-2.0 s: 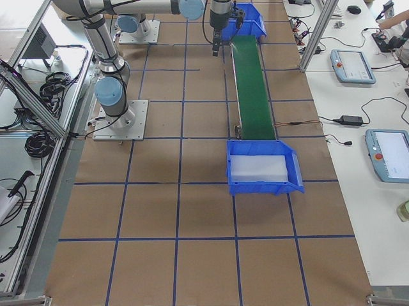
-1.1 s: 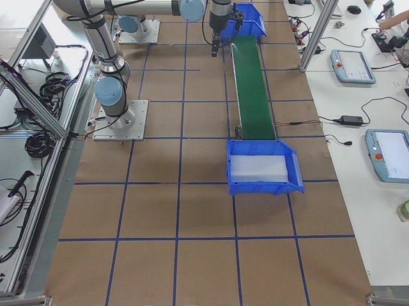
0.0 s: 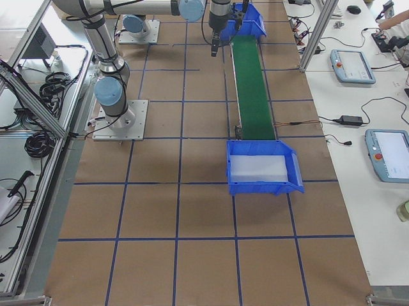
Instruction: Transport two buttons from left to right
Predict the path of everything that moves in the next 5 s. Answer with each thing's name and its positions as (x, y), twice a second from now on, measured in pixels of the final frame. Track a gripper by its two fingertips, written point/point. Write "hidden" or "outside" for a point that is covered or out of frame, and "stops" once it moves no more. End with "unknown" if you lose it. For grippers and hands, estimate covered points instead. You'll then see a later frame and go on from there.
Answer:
right gripper: (243, 13)/(243, 10) (245, 15)/(244, 12) (246, 17)/(245, 14) (245, 18)/(244, 16) (244, 18)/(243, 16) (244, 18)/(243, 16) (244, 17)/(243, 15) (243, 14)/(242, 12) (242, 12)/(241, 10) (243, 16)/(242, 14) (246, 27)/(245, 24)

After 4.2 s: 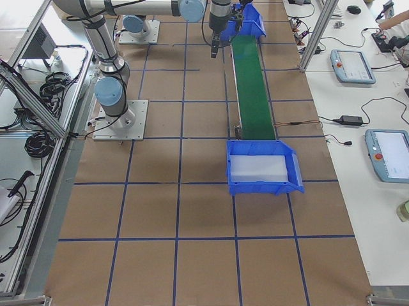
red push button: hidden hidden hidden (245, 41) (245, 42) (244, 44) (243, 46) (243, 47) (243, 49) stops
left gripper: (213, 58)/(213, 55) (213, 60)/(213, 57) (212, 61)/(213, 58) (212, 62)/(212, 59) (216, 60)/(217, 57) (221, 57)/(221, 54) (226, 54)/(226, 52) (225, 57)/(225, 55) (225, 61)/(225, 57) (230, 67)/(230, 64) (236, 75)/(236, 71)
right gripper: (242, 11)/(241, 9) (244, 21)/(244, 19) (247, 31)/(246, 29) (250, 41)/(249, 39) outside outside outside outside outside outside outside

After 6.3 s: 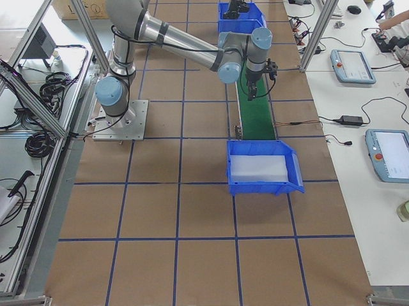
yellow push button: hidden hidden hidden hidden (243, 35) (243, 37) (243, 40) (243, 43) (244, 45) stops
left gripper: (250, 101)/(250, 97) (253, 103)/(253, 99) (257, 105)/(257, 102) stops
right gripper: (229, 18)/(227, 17) outside outside outside (244, 36)/(244, 33) (241, 31)/(241, 28) (237, 22)/(237, 19) (233, 13)/(233, 11) outside outside outside

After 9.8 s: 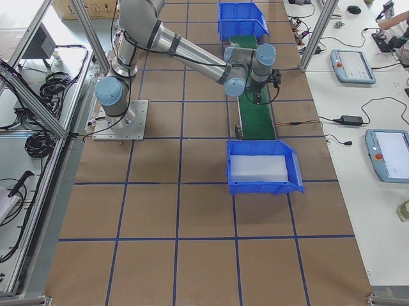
red push button: (251, 87) (251, 88) (251, 90) (251, 92) (252, 93) (252, 95) (252, 96) (254, 102) (257, 109) (259, 117) (266, 137)
left gripper: (256, 104)/(256, 100) (256, 104)/(256, 100) (256, 105)/(256, 101) (254, 105)/(254, 101) (252, 105)/(252, 101) (250, 106)/(250, 101) (248, 105)/(248, 100) (249, 110)/(249, 105) (251, 116)/(252, 111) (253, 122)/(254, 117) (260, 142)/(261, 136)

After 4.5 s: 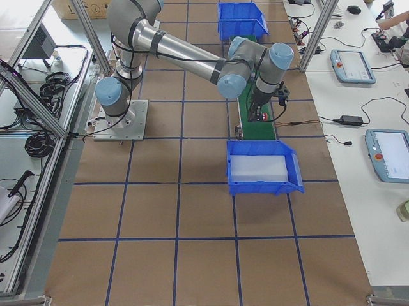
red push button: (259, 117) (266, 137) (267, 153) (255, 164) (243, 176) stops
yellow push button: hidden hidden hidden hidden hidden (250, 87) (250, 89) (250, 91) (251, 93) (251, 96) (255, 101)
left gripper: (253, 122)/(254, 117) (260, 142)/(261, 136) (265, 150)/(265, 144) (265, 138)/(265, 133) (265, 126)/(265, 121) (258, 102)/(258, 98) (257, 96)/(257, 91) (258, 93)/(258, 89) (257, 96)/(257, 91) (255, 99)/(255, 94) (260, 104)/(260, 99)

